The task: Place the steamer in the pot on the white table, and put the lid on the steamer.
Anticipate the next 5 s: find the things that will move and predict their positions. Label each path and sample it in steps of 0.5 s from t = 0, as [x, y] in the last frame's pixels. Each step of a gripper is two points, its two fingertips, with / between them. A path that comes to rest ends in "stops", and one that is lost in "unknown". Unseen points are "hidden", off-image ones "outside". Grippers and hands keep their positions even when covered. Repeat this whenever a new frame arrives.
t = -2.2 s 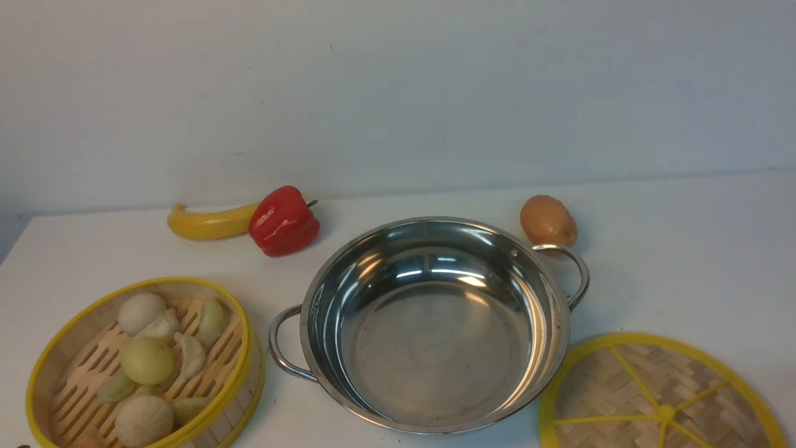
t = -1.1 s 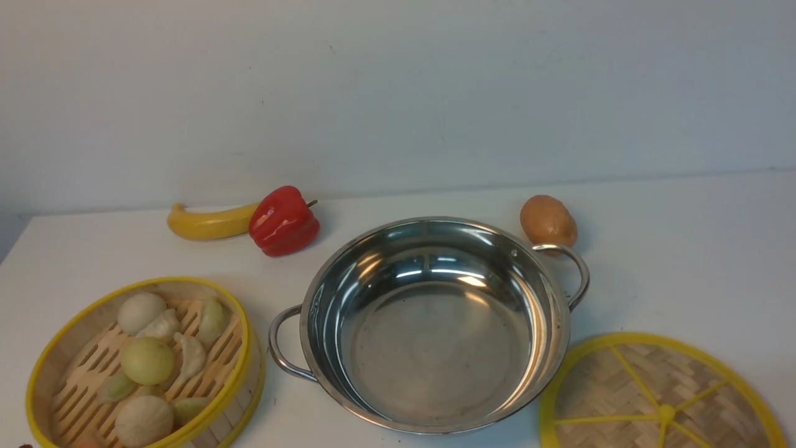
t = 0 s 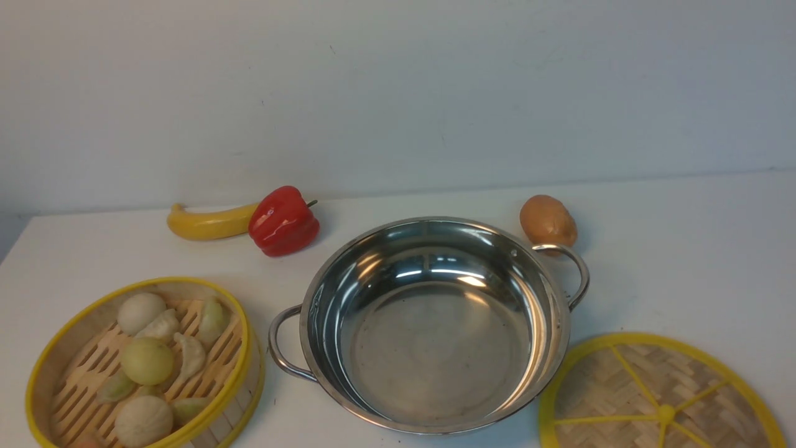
bamboo steamer with dumplings: [146, 371] [146, 371] [146, 371] [146, 371] [146, 371] [143, 374] [124, 383] [107, 344] [222, 266] [373, 286] [428, 312]
robot's left gripper: outside outside outside outside [1, 368]/[34, 364] [31, 386]/[57, 381] [36, 372]/[42, 371] outside [135, 198]/[140, 198] [350, 212]/[355, 212] [367, 240]/[372, 241]

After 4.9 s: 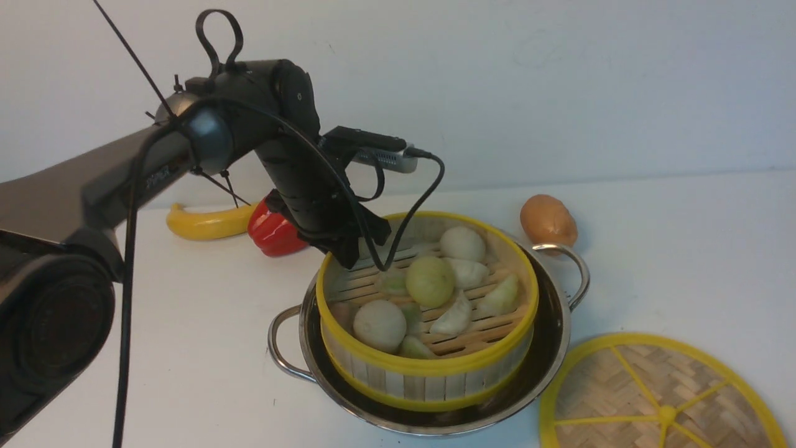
bamboo steamer with dumplings: [427, 310] [435, 319] stops
yellow-rimmed woven lid: [664, 414] [664, 414] [664, 414] [664, 414] [664, 414] [664, 414] [664, 414] [664, 414] [664, 414] [664, 414] [709, 432]
robot's left gripper: [367, 240]/[371, 241] [377, 250]/[381, 251] [385, 251]/[391, 253] [370, 227]/[397, 234] [285, 94]/[291, 97] [107, 97]/[107, 97] [30, 352]/[32, 353] outside outside stops
robot's right gripper: outside outside outside outside outside outside [717, 329]/[743, 327] [683, 378]/[708, 368] [670, 402]/[695, 393] [655, 421]/[678, 412] [701, 443]/[715, 436]

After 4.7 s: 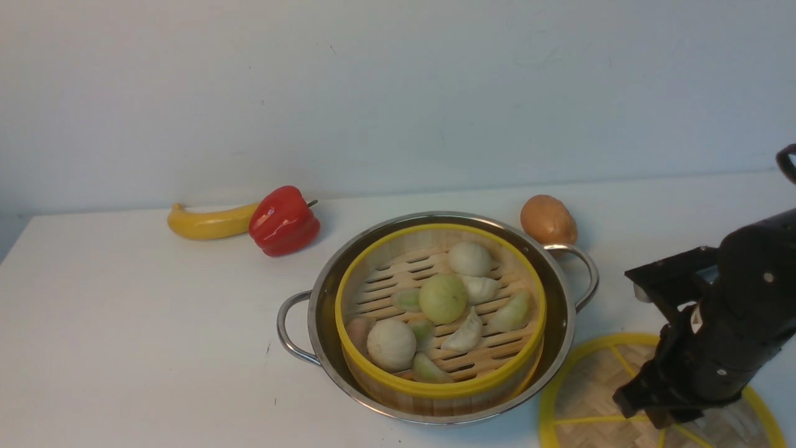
yellow-rimmed woven lid: [664, 414] [739, 443] [634, 310] [522, 290] [453, 285] [451, 299] [447, 302] [444, 302] [443, 300] [440, 301] [439, 307]
robot's right gripper: [660, 422]/[675, 416] outside/[768, 446] [648, 277]/[663, 272] [460, 232]/[473, 226] [456, 257]/[468, 251] [451, 272]/[462, 265] [444, 285]/[454, 277] [429, 265]/[440, 257] [434, 272]/[444, 264] [427, 272]/[437, 265] [427, 278]/[436, 271]

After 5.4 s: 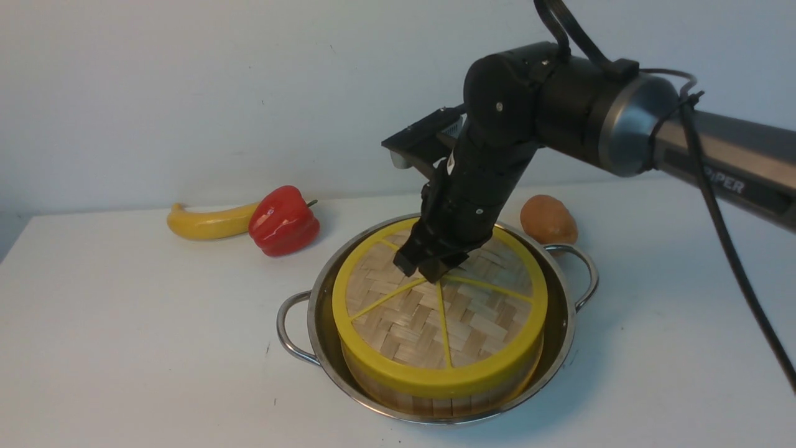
robot's left gripper: outside outside outside outside outside outside outside outside outside outside outside/[21, 447]
robot's right gripper: [427, 276]/[437, 268] [428, 276]/[437, 268] [416, 276]/[446, 253] [437, 5]/outside [746, 39]/[746, 39] outside outside outside outside outside outside

